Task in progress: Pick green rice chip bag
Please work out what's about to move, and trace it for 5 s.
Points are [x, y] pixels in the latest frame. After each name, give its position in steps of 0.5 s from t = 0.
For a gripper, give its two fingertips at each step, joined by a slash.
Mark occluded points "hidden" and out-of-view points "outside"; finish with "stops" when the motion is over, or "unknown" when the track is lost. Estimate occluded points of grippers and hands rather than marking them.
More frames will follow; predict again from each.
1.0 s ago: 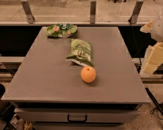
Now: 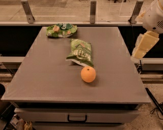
robot gripper: [134, 60]/[136, 20] [123, 51]/[126, 12] [108, 44]/[110, 7] [99, 41]/[101, 5] [94, 39]/[96, 5] [90, 37]/[93, 5] [87, 36]/[90, 5] [77, 37]/[80, 8] [67, 38]/[70, 12] [66, 37]/[70, 15] [67, 38]/[72, 17]

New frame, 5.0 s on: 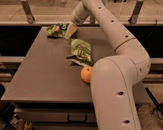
green rice chip bag: [62, 30] [62, 30] [62, 30] [61, 31] [60, 31] [59, 31] [59, 31] [59, 30] [59, 30] [58, 28] [57, 20]
robot gripper: [67, 38]/[72, 17] [66, 38]/[71, 19] [63, 39]/[69, 22] [61, 37]/[65, 25] [60, 36]/[63, 26] [60, 35]/[63, 27] [60, 35]/[62, 27] [60, 35]/[62, 27] [60, 35]/[62, 27] [59, 32]/[61, 24] [58, 23]/[60, 15]

